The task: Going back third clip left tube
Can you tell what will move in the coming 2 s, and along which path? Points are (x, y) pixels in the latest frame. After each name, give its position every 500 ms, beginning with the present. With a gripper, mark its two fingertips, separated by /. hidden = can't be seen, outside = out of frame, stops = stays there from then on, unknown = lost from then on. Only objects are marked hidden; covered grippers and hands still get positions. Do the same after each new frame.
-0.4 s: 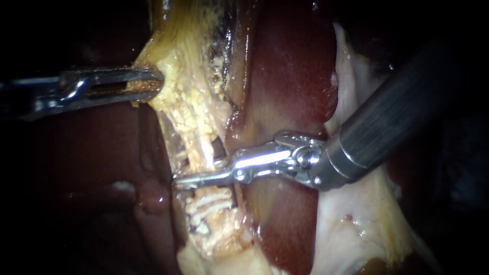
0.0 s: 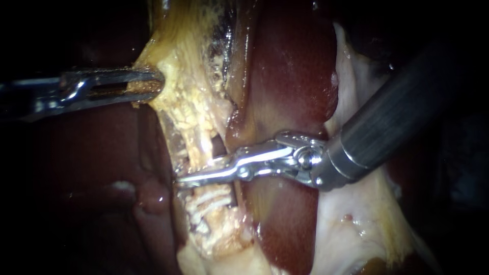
white surgical clip: (200, 175) (203, 169) (202, 165) (209, 165) (216, 164)
left gripper: (164, 77)/(160, 89) (160, 79)/(157, 91) (157, 79)/(154, 92) (172, 80)/(169, 93) (186, 82)/(184, 94)
right gripper: (176, 183)/(180, 175) (199, 187)/(209, 154) (228, 199)/(222, 160) (255, 191)/(248, 147) (283, 183)/(274, 134)

